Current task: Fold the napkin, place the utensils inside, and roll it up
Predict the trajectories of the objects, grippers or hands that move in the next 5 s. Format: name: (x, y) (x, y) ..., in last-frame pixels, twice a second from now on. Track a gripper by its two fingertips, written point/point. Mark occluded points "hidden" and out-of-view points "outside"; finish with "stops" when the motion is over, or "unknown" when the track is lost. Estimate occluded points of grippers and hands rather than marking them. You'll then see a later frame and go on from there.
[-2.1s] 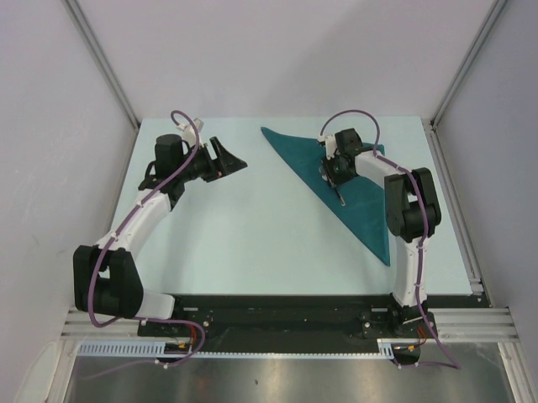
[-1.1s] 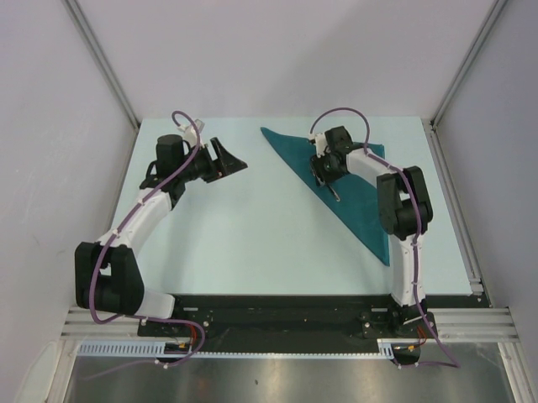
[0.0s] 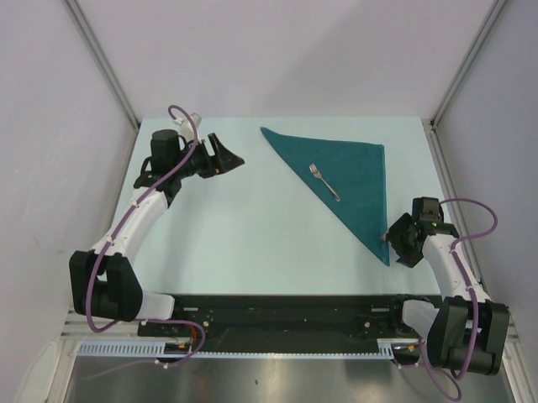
teal cloth napkin: (346, 180) (346, 180) (346, 180) (346, 179) (346, 179) (347, 177) (348, 177) (343, 172) (341, 171) stops
silver fork: (324, 182) (324, 182) (324, 182) (324, 182) (325, 182) (327, 184) (333, 189) (333, 189) hidden hidden hidden
robot's right gripper: (382, 243)/(397, 259) (383, 250)/(394, 261) (383, 255)/(394, 266) (386, 258)/(392, 263) (389, 255)/(389, 255) (405, 244)/(405, 244) (417, 237)/(417, 237) (371, 175)/(371, 175) (336, 160)/(336, 160) (323, 166)/(323, 166) (315, 168)/(315, 168)

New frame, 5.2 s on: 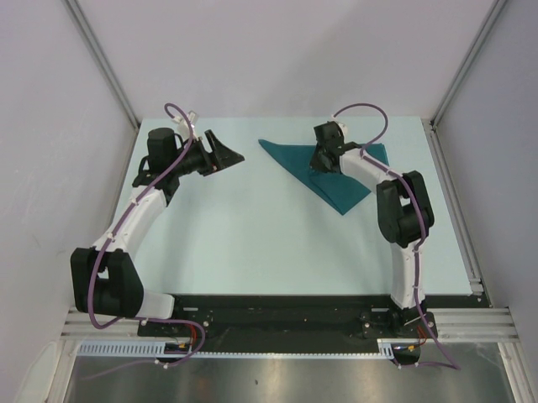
robot's left gripper: (230, 163)/(243, 157) (230, 165)/(243, 160) (258, 171)/(272, 166) (265, 167)/(275, 160) (261, 160)/(268, 153) (261, 145)/(266, 139) (260, 146)/(265, 139) (261, 146)/(263, 143) (264, 144)/(264, 144) (282, 135)/(282, 135) (333, 159)/(333, 159)
robot's right gripper: (314, 167)/(314, 167) (304, 155)/(323, 159) (332, 186)/(351, 190) (346, 194)/(366, 199) (344, 199)/(363, 204) (344, 201)/(363, 206) (345, 202)/(365, 207) (346, 203)/(366, 208) (348, 203)/(367, 208) (347, 204)/(367, 209) (349, 207)/(369, 213)

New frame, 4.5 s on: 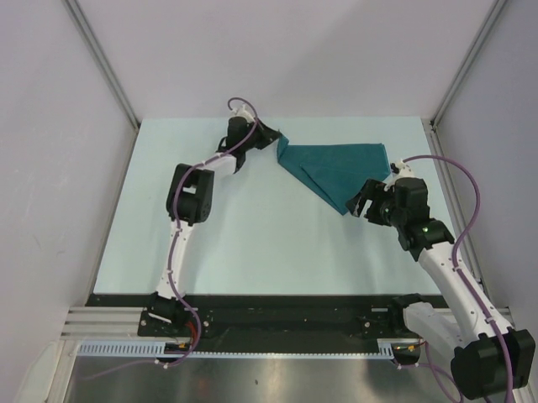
robot's left gripper: (282, 135)/(282, 135) (333, 160)/(333, 160) (337, 196)/(337, 196) (343, 201)/(343, 201) (346, 199)/(347, 200) (344, 198)/(351, 203) (293, 159)/(303, 159) (295, 174)/(303, 172) (297, 177)/(303, 175) (301, 179)/(304, 178) (303, 181)/(303, 181)
robot's right gripper: (347, 204)/(367, 209) (349, 207)/(369, 213) (350, 212)/(369, 218) (348, 213)/(368, 220) (348, 216)/(367, 222) (349, 213)/(368, 221) (353, 208)/(367, 218) (353, 205)/(366, 215) (354, 203)/(367, 213) stops

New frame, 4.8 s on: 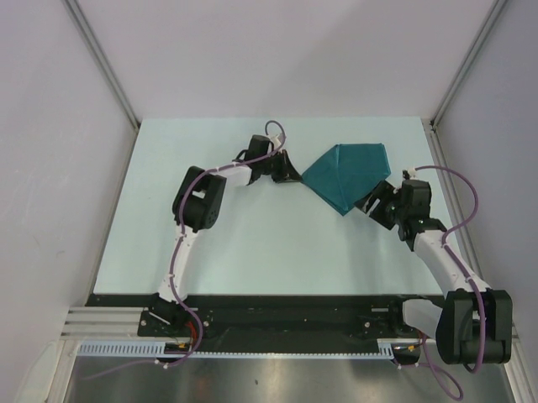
teal cloth napkin: (348, 175) (340, 177) (310, 189) (285, 201) stops
robot's left gripper: (303, 180)/(303, 180) (295, 189)/(295, 189) (258, 219)/(258, 219) (227, 226)/(245, 219) (198, 187)/(221, 182) (199, 188)/(222, 183) (200, 187)/(221, 182) (199, 187)/(221, 182) (201, 189)/(222, 184) (211, 209)/(229, 201) (231, 216)/(248, 208)
robot's right gripper: (356, 203)/(370, 213) (357, 205)/(372, 214) (326, 231)/(341, 237) (295, 249)/(308, 252) (287, 241)/(299, 243) (291, 240)/(302, 242) (299, 244)/(301, 244) (299, 233)/(299, 233) (308, 224)/(308, 224) (309, 229)/(309, 229) (304, 232)/(316, 233)

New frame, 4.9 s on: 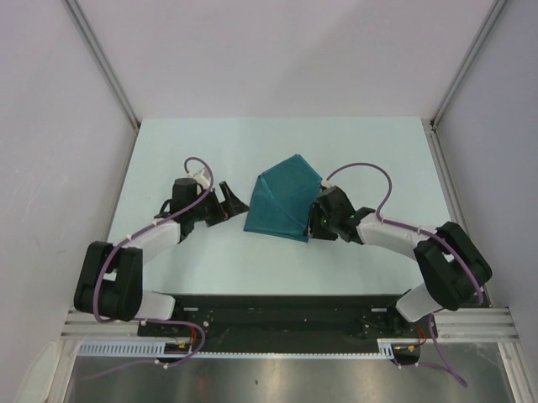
robot's left gripper: (231, 216)/(248, 208) (235, 217)/(251, 209) (239, 222)/(255, 215) (247, 223)/(257, 219) (248, 224)/(258, 221) (247, 226)/(254, 224) (256, 229)/(256, 229) (255, 230)/(255, 230) (255, 229)/(255, 229) (253, 228)/(253, 228) (251, 226)/(251, 226)
robot's right gripper: (305, 234)/(315, 235) (302, 226)/(315, 231) (302, 231)/(308, 233) (304, 234)/(306, 235) (304, 234)/(306, 235) (304, 234)/(306, 235) (305, 230)/(318, 232) (272, 236)/(293, 223) (253, 243)/(271, 226) (256, 234)/(274, 220) (267, 227)/(284, 216)

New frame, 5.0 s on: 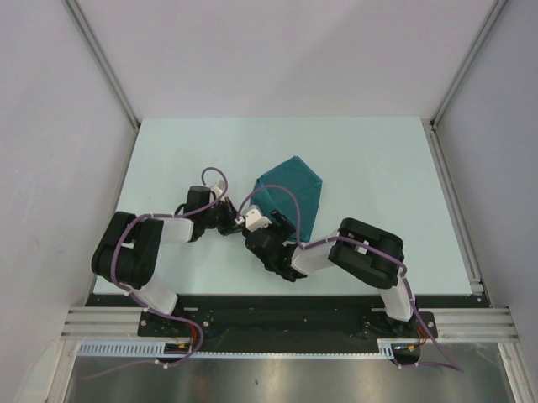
robot's left gripper: (251, 226)/(251, 226) (251, 226)/(251, 226) (237, 221)/(250, 213) (223, 223)/(240, 219) (241, 233)/(257, 233) (259, 230)/(271, 227) (261, 221)/(272, 219) (252, 212)/(265, 211) stops
robot's right gripper: (266, 226)/(283, 215) (273, 227)/(278, 223) (272, 228)/(272, 228) (268, 229)/(268, 229) (267, 234)/(267, 234) (268, 233)/(268, 233) (268, 233)/(268, 233) (268, 233)/(268, 233) (268, 232)/(268, 232) (264, 231)/(270, 231) (272, 231)/(283, 230)

